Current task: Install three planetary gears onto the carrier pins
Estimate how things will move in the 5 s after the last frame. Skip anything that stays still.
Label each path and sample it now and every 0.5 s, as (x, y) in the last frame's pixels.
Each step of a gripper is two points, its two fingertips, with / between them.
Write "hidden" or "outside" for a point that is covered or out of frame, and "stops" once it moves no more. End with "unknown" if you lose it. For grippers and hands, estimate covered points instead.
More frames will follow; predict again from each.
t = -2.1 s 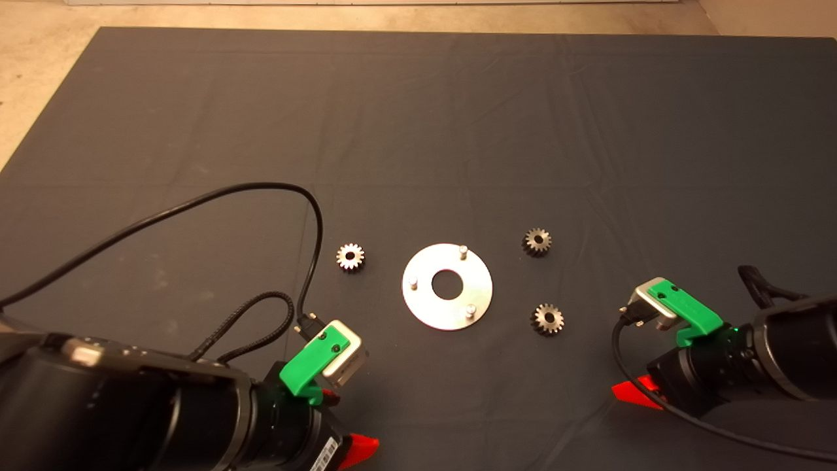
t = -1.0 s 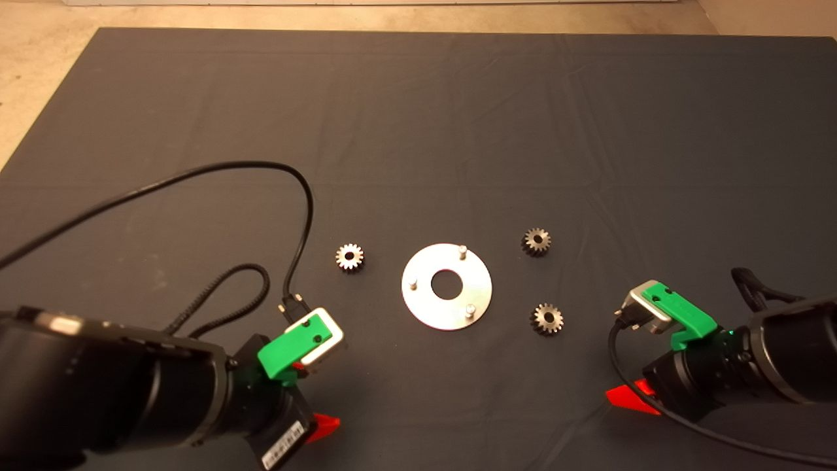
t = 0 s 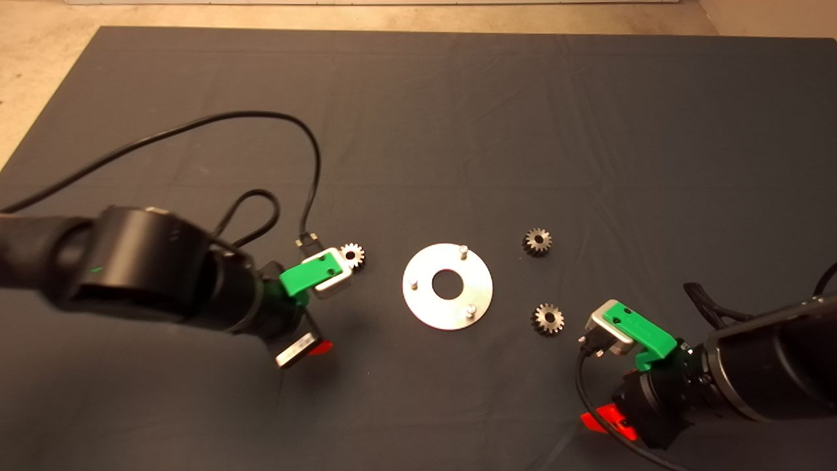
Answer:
robot's left gripper: (307, 311)/(326, 343) (327, 278)/(343, 312) (320, 248)/(337, 280) (335, 284)/(351, 314) (333, 274)/(347, 306) (333, 265)/(348, 297) (327, 252)/(341, 284) (332, 242)/(348, 271) (335, 237)/(350, 266) (341, 241)/(356, 269) (341, 248)/(356, 276)
robot's right gripper: (588, 416)/(625, 382) (631, 405)/(672, 377) (623, 406)/(662, 378) (623, 405)/(662, 377) (622, 405)/(662, 377) (621, 406)/(660, 377) (612, 408)/(650, 377) stops

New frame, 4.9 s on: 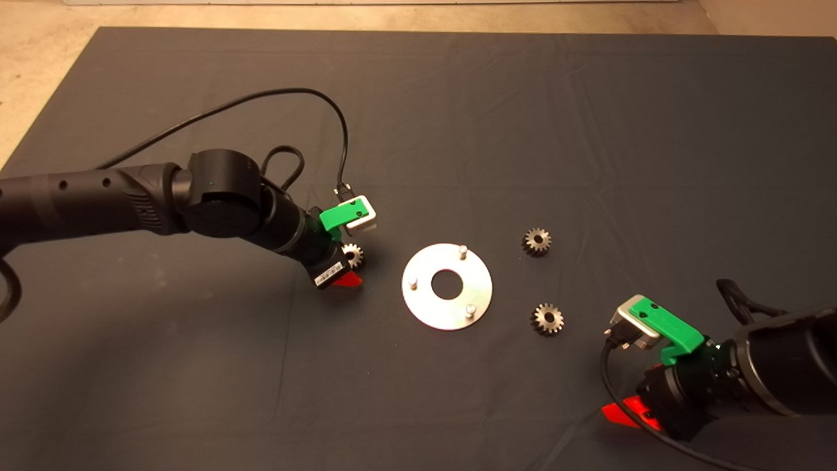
small steel gear: (349, 258) (349, 258) (349, 258) (350, 258) (350, 259) (352, 260) (354, 262) (354, 263) (354, 264) (353, 264) (366, 268)
robot's left gripper: (341, 249)/(356, 277) (343, 245)/(359, 273) (346, 253)/(359, 277) (339, 252)/(350, 271) (342, 252)/(353, 271) (345, 253)/(355, 272) (347, 260)/(356, 276) (349, 260)/(357, 274) (349, 260)/(356, 273) (348, 265)/(353, 275) (362, 283)/(366, 293)
robot's right gripper: (609, 409)/(646, 378) (609, 407)/(646, 377) (608, 407)/(645, 377) (607, 407)/(645, 377) (607, 408)/(645, 377) (607, 407)/(645, 377) (607, 407)/(645, 377) (607, 407)/(645, 377) (607, 407)/(645, 377) (625, 392)/(665, 365) (646, 386)/(689, 363)

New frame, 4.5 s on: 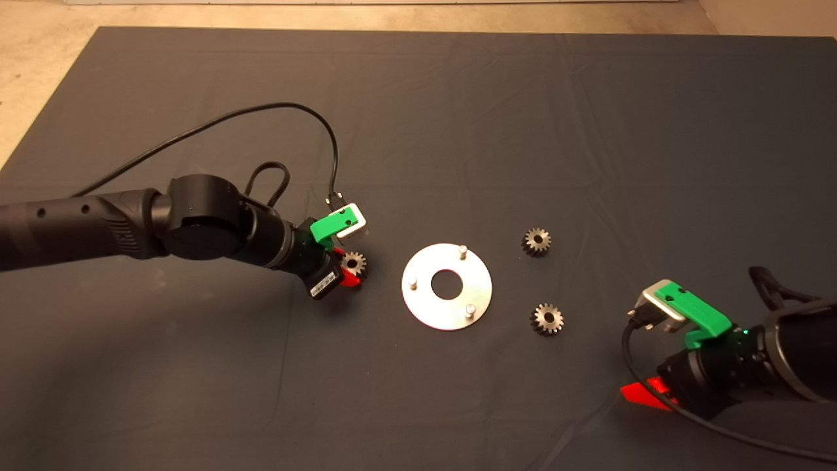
small steel gear: (353, 264) (366, 268) (380, 270) (393, 264) (404, 260) (405, 264) (405, 268) (405, 271) stops
robot's left gripper: (347, 265)/(352, 275) (364, 284)/(368, 295) (373, 270)/(378, 281) (398, 266)/(403, 277) (396, 259)/(400, 269) (398, 251)/(402, 262) (398, 253)/(402, 264) (399, 269)/(403, 279) stops
robot's right gripper: (628, 390)/(669, 364) (647, 386)/(690, 362) (647, 386)/(690, 362) (647, 386)/(690, 363) (649, 386)/(692, 363) (653, 386)/(697, 363) (653, 384)/(696, 361) (653, 381)/(697, 359) (652, 376)/(696, 354) (652, 372)/(697, 350) (653, 368)/(697, 346)

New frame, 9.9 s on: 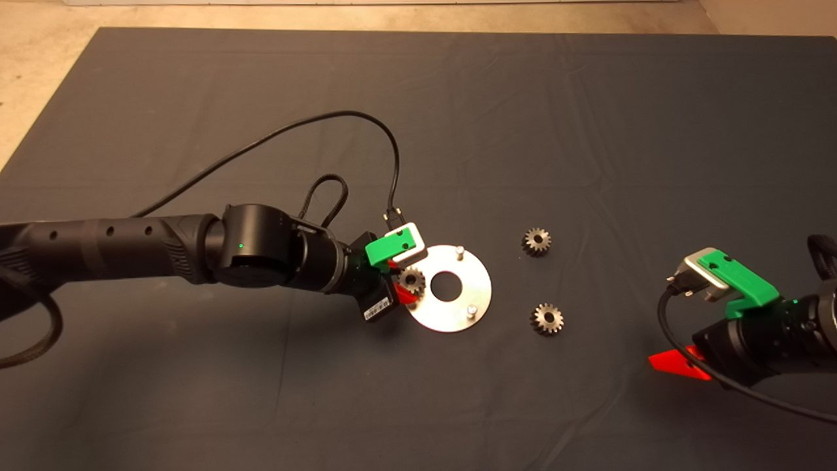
robot's left gripper: (405, 280)/(409, 290) (406, 280)/(410, 290) (405, 279)/(410, 292) (404, 277)/(411, 294) (404, 275)/(412, 295) (359, 282)/(369, 309) (291, 353)/(304, 384) (259, 407)/(275, 445) (266, 409)/(285, 444) (267, 409)/(286, 445) (275, 412)/(294, 448)
robot's right gripper: (656, 359)/(701, 336) (656, 359)/(701, 337) (657, 357)/(702, 334) (657, 356)/(702, 334) (657, 357)/(702, 334) (655, 357)/(700, 334) (637, 364)/(678, 337) (621, 383)/(660, 352) (618, 381)/(657, 351) (598, 383)/(636, 355) (565, 363)/(602, 336)

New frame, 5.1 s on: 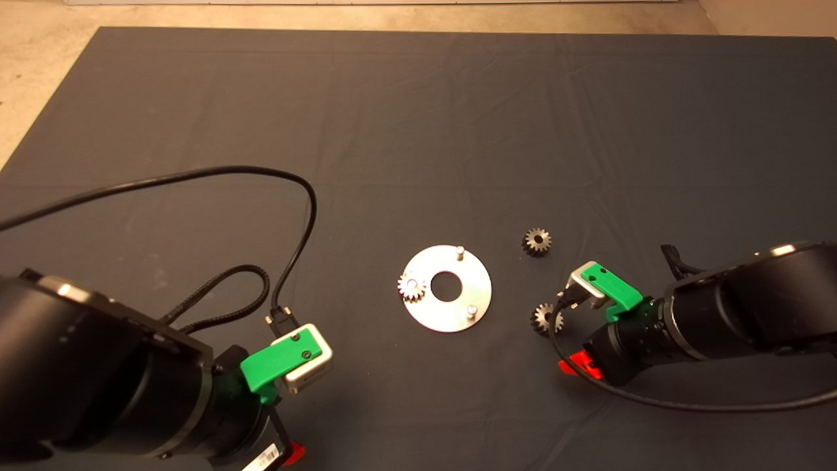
robot's left gripper: (275, 412)/(294, 448) (276, 413)/(295, 449) (281, 414)/(300, 451) (284, 416)/(303, 452) stops
robot's right gripper: (565, 362)/(602, 335) (562, 359)/(596, 328) (550, 348)/(582, 316) (549, 342)/(581, 311) (536, 329)/(568, 300) (534, 337)/(566, 308) (535, 338)/(565, 310) (537, 335)/(563, 311) (539, 333)/(560, 314) stops

